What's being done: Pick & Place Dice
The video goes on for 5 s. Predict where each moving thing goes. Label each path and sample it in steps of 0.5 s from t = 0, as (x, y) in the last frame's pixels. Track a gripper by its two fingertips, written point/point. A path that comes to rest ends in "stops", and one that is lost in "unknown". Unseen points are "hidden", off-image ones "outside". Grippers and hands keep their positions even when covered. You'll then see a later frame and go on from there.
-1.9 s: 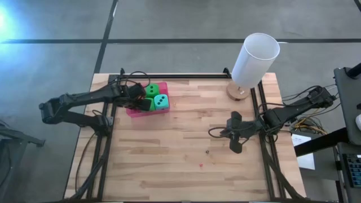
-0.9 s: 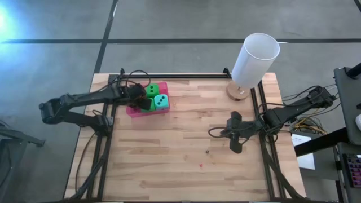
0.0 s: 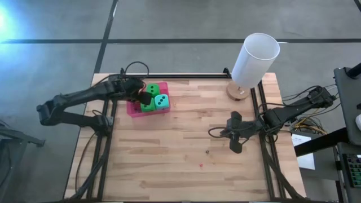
robot's left gripper: (140, 96)/(146, 97) (148, 99)/(153, 102) (151, 108)/(156, 112) (152, 107)/(157, 112) stops
robot's right gripper: (220, 135)/(220, 134) (221, 138)/(221, 137) (220, 151)/(220, 150) (213, 159)/(212, 158) (207, 153)/(207, 151) (201, 141)/(201, 140) (201, 136)/(201, 134) (210, 141)/(209, 139) (221, 151)/(221, 150) (219, 153)/(219, 151) (209, 151)/(209, 149)

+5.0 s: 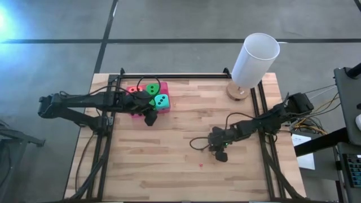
small dark die: (202, 149) hidden hidden (192, 145) (192, 145) (192, 145) (192, 145) hidden hidden hidden hidden
robot's left gripper: (155, 107)/(158, 112) (154, 107)/(158, 112) (155, 108)/(158, 113) (156, 108)/(158, 113) (169, 119)/(170, 124) (184, 132)/(185, 138) (191, 141)/(192, 147) (191, 142)/(193, 149) (192, 142)/(194, 149) (192, 142)/(193, 145) (192, 143)/(193, 145)
robot's right gripper: (209, 151)/(209, 149) (201, 153)/(201, 151) (191, 151)/(191, 150) (201, 152)/(200, 150) (212, 148)/(211, 146) (220, 142)/(220, 140) (225, 140)/(225, 138) stops

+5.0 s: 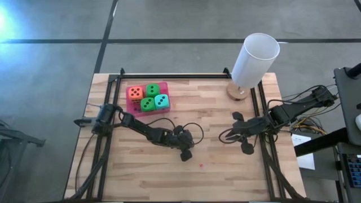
robot's left gripper: (192, 143)/(193, 145) (192, 144)/(193, 145) (191, 136)/(192, 137) (169, 106)/(170, 108) (144, 98)/(146, 99) (137, 104)/(139, 104) (137, 104)/(142, 104) (137, 101)/(143, 102) (147, 106)/(152, 109) (149, 115)/(153, 120) (149, 116)/(152, 120)
robot's right gripper: (226, 139)/(226, 138) (226, 138)/(225, 137) (225, 138)/(225, 137) (225, 138)/(225, 136) (225, 137)/(224, 136) (224, 136)/(224, 135) (224, 136)/(224, 135) (223, 137)/(223, 135) (221, 152)/(221, 150) (212, 166)/(211, 164) (204, 170)/(203, 169)

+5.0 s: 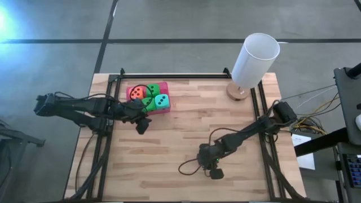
robot's left gripper: (149, 116)/(152, 120) (149, 117)/(151, 122) (149, 118)/(151, 122) (150, 118)/(153, 123) (155, 125)/(156, 131) (167, 136)/(167, 143) (183, 141)/(183, 151) (192, 149)/(192, 159) (194, 152)/(192, 161) (195, 153)/(193, 161) (196, 154)/(194, 162)
robot's right gripper: (204, 170)/(203, 169) (200, 164)/(199, 162) (191, 149)/(190, 147) (191, 148)/(190, 146) (205, 149)/(205, 147) (215, 142)/(215, 140) (225, 138)/(225, 136) (230, 136)/(229, 135) stops

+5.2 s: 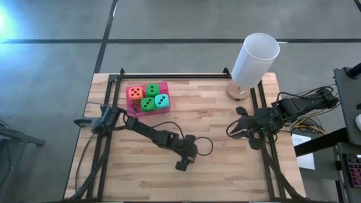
robot's left gripper: (196, 154)/(194, 162) (196, 155)/(194, 161) (195, 157)/(194, 159) (192, 149)/(191, 151) (178, 118)/(179, 120) (148, 102)/(150, 103) (135, 105)/(137, 105) (136, 104)/(139, 103) (136, 103)/(141, 102) (138, 100)/(144, 99) (140, 103)/(147, 101)

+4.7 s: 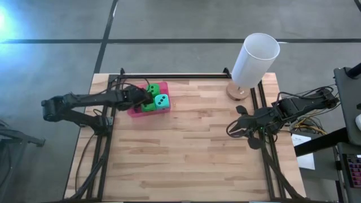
robot's left gripper: (139, 101)/(146, 99) (140, 103)/(147, 101) (134, 103)/(142, 100) (139, 95)/(146, 96) (135, 104)/(139, 105) (131, 112)/(134, 112) (127, 108)/(131, 107) (127, 103)/(131, 102) (149, 90)/(152, 91) (174, 96)/(176, 100) (177, 102)/(178, 106)

